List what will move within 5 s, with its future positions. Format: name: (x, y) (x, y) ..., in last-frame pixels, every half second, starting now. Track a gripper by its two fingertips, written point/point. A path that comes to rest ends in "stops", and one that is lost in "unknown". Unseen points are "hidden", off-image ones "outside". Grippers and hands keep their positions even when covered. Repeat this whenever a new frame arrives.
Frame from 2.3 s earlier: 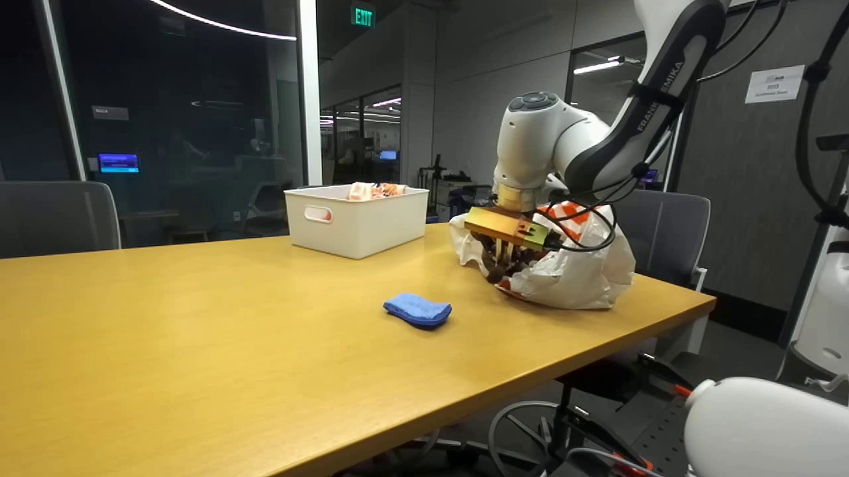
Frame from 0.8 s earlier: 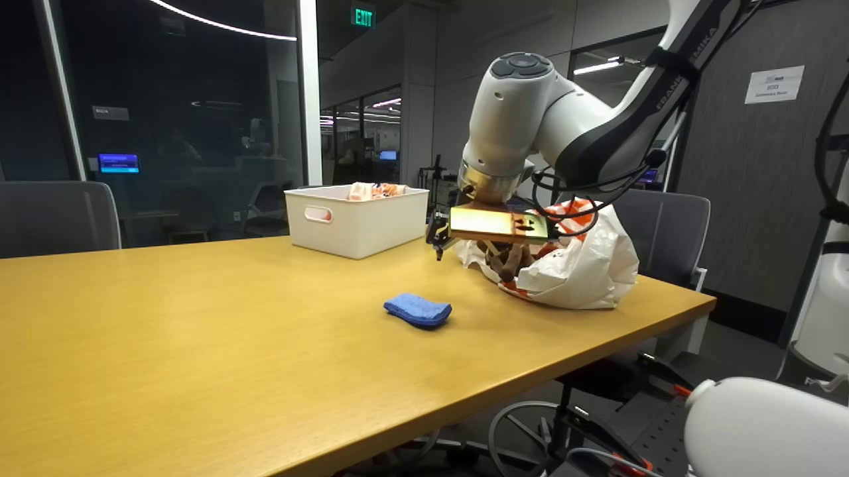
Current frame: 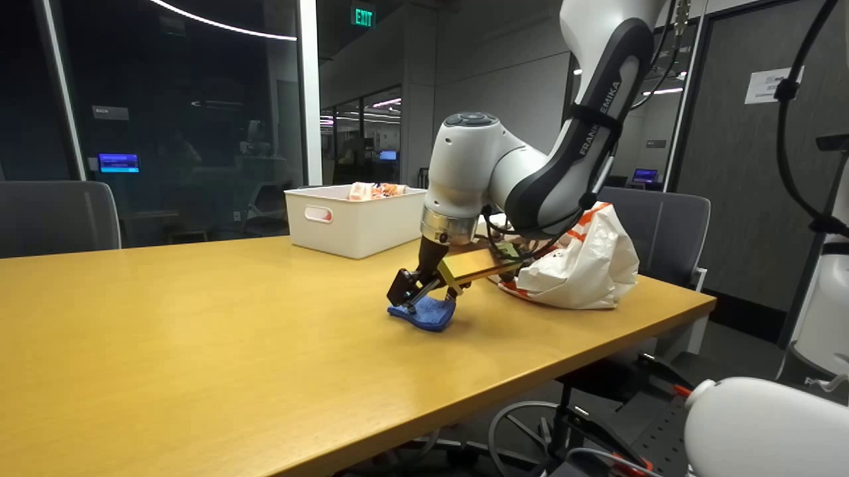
blue sponge: (422, 313) (415, 304) (415, 285) (433, 252) (486, 244) (526, 244) (539, 248) (538, 257) (529, 260) stops
gripper: (448, 304)/(410, 316) (430, 302)/(410, 310) (419, 277)/(414, 278) (437, 243)/(433, 243) (494, 233)/(489, 233) (539, 227)/(535, 227) (542, 229)/(538, 229) (542, 246)/(537, 248) (545, 243)/(519, 249) (535, 232)/(496, 234) (507, 241)/(468, 239)

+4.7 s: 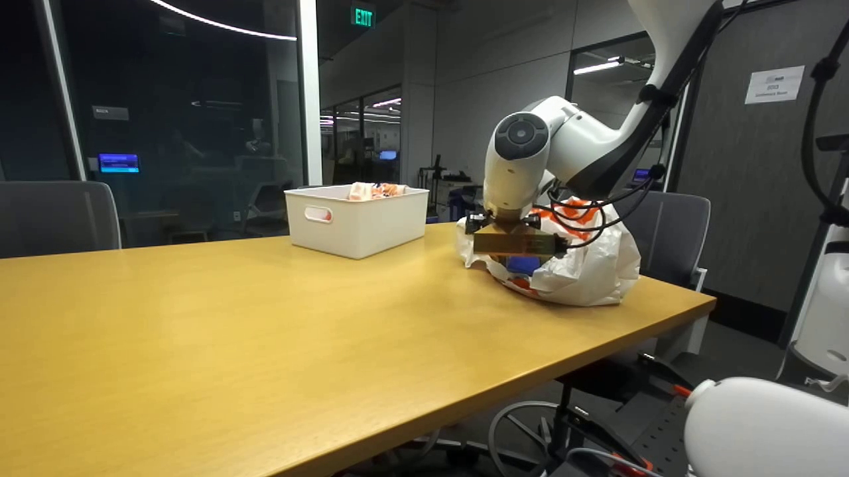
blue sponge: (523, 261) (523, 261) (523, 260) (526, 253) (524, 253) (523, 253) (520, 253) (500, 251) (482, 237) hidden hidden
white plastic bag with red target logo: (557, 254) (557, 254) (557, 254) (560, 253) (560, 253) (560, 253) (556, 253) (533, 256) (512, 256) (500, 247) (488, 252)
gripper: (519, 238)/(480, 236) (500, 243)/(461, 241) (495, 255)/(459, 257) (503, 261)/(468, 268) (494, 265)/(477, 268) (490, 266)/(488, 266) (484, 260)/(482, 260) (463, 247)/(461, 247) (443, 214)/(441, 214) (441, 158)/(439, 157) (447, 149)/(445, 148)

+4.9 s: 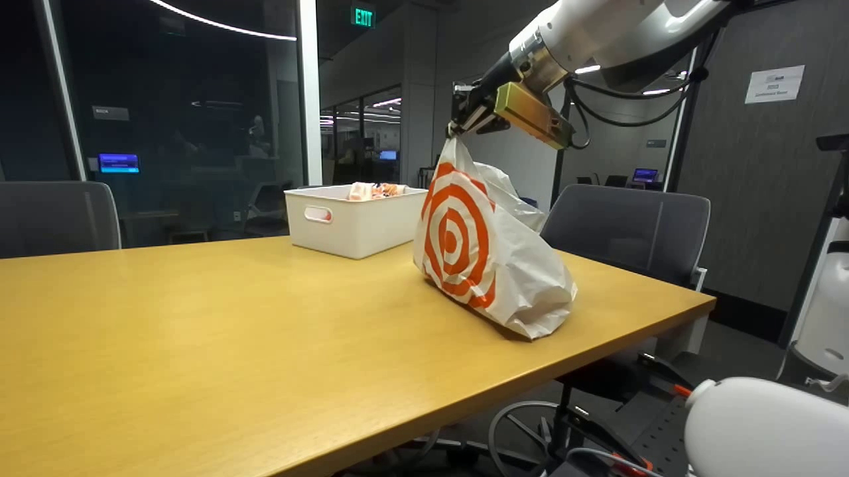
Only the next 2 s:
gripper: (449, 136)/(447, 135) (451, 189)/(448, 188) (509, 227)/(483, 228) (538, 205)/(496, 212) (537, 147)/(489, 145)

